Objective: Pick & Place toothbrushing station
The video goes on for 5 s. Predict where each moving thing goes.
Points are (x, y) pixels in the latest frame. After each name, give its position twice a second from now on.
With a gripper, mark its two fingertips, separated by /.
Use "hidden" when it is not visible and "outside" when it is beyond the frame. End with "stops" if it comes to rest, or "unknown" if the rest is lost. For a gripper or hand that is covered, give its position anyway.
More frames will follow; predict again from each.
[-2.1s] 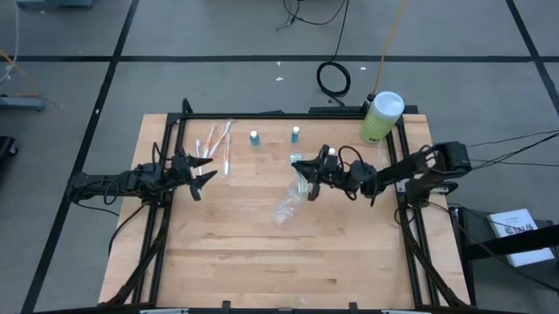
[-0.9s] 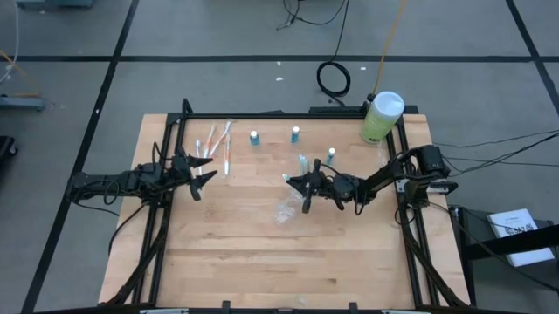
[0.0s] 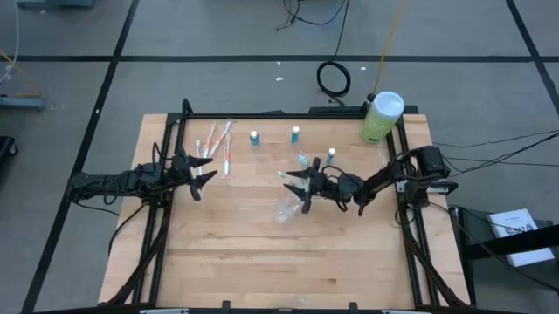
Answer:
robot's right gripper: (284, 183)/(287, 172) (264, 193)/(267, 183) (277, 174)/(281, 165) (289, 166)/(294, 158) (320, 158)/(327, 149) (335, 159)/(342, 153) (332, 149)/(340, 143) (328, 149)/(336, 144) (336, 164)/(341, 155) (342, 162)/(344, 152) (345, 162)/(345, 150)

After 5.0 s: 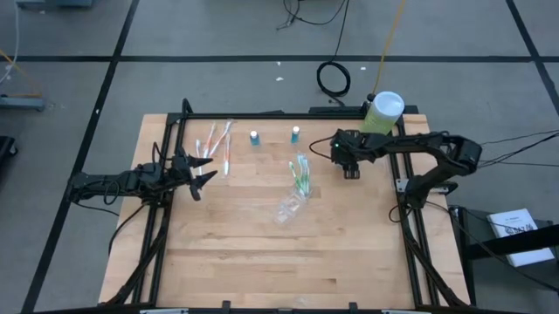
teal toothpaste tube with white cap: (338, 160) hidden hidden hidden (326, 177) (345, 217) (364, 257) (379, 289) (379, 289) (379, 289) hidden
robot's right gripper: (345, 162)/(345, 150) (345, 165)/(346, 156) (344, 164)/(345, 160) (334, 161)/(335, 157) (326, 172)/(326, 171) (304, 192)/(304, 192) (318, 202)/(318, 202) (346, 251)/(344, 246) (387, 305)/(389, 303) (389, 304)/(389, 304) (342, 265)/(342, 265)

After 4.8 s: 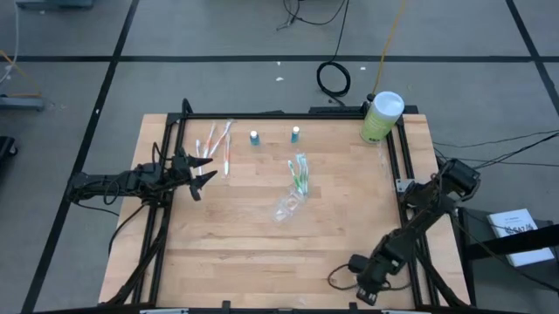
teal toothpaste tube with white cap: hidden (367, 273) (366, 272) (364, 270) (363, 270) (363, 271) hidden hidden hidden (313, 232) (282, 215)
robot's right gripper: (366, 289)/(366, 289) (343, 249)/(343, 249) (351, 285)/(352, 277) (333, 287)/(331, 276) (364, 278)/(370, 263) (363, 274)/(368, 259) (360, 270)/(363, 262) (351, 261)/(353, 255) (344, 253)/(346, 248) (314, 231)/(316, 225) (278, 216)/(278, 210)

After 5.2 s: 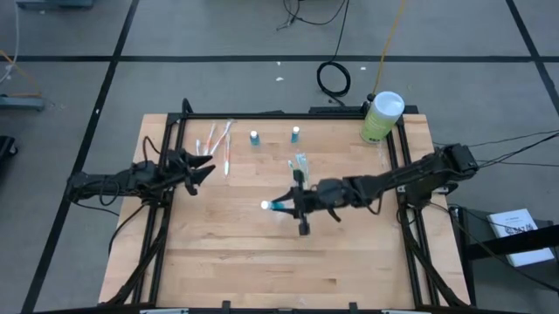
teal toothpaste tube with white cap: (273, 206) (274, 194) (277, 191) (277, 193) (278, 192) (277, 187) (280, 182) (291, 191) (295, 197) stops
robot's left gripper: (213, 157)/(216, 166) (239, 170)/(241, 183) (273, 179)/(273, 195) (276, 184)/(275, 197) (277, 184)/(277, 193) (276, 181)/(276, 188) (280, 176)/(281, 182) (295, 189)/(295, 194) (295, 192)/(296, 197) (297, 194)/(298, 199) (295, 187)/(298, 202)
robot's right gripper: (274, 207)/(274, 201) (275, 192)/(275, 187) (278, 192)/(278, 187) (278, 193)/(278, 188) (278, 193)/(278, 188) (280, 195)/(279, 186) (300, 182)/(300, 173) (308, 179)/(308, 170) stops

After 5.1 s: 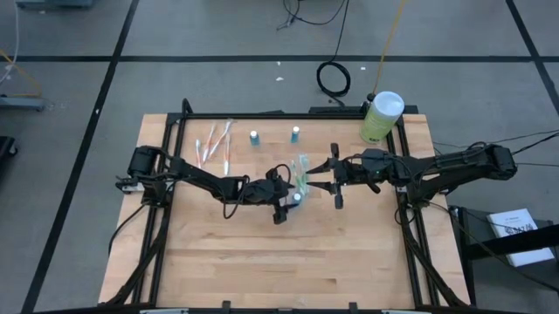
robot's left gripper: (295, 186)/(299, 204) (298, 182)/(302, 205) (265, 148)/(276, 170) (250, 132)/(264, 150) (249, 125)/(262, 142) (253, 125)/(266, 143) stops
robot's right gripper: (308, 180)/(308, 171) (308, 180)/(308, 171) (309, 176)/(309, 167) (310, 159)/(312, 151) (317, 121)/(321, 114) (303, 128)/(309, 119) (294, 131)/(299, 121) (292, 133)/(297, 123) stops

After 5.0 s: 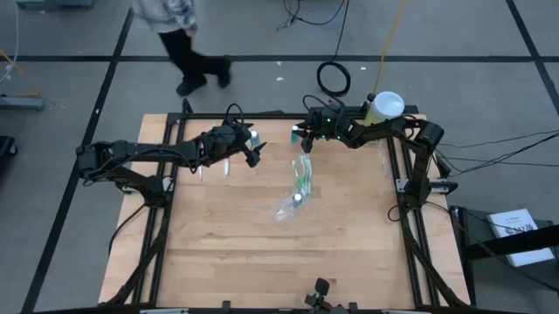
teal toothpaste tube with white cap: (294, 133) (294, 133) (292, 128) (288, 140) (287, 175) (290, 193) (289, 196) stops
robot's right gripper: (292, 129)/(294, 125) (292, 128)/(294, 125) (291, 120)/(293, 117) (289, 132)/(290, 127) (288, 172)/(287, 166) (291, 190)/(290, 185) (288, 193)/(287, 188) (287, 195)/(287, 189) (290, 197)/(290, 191) stops

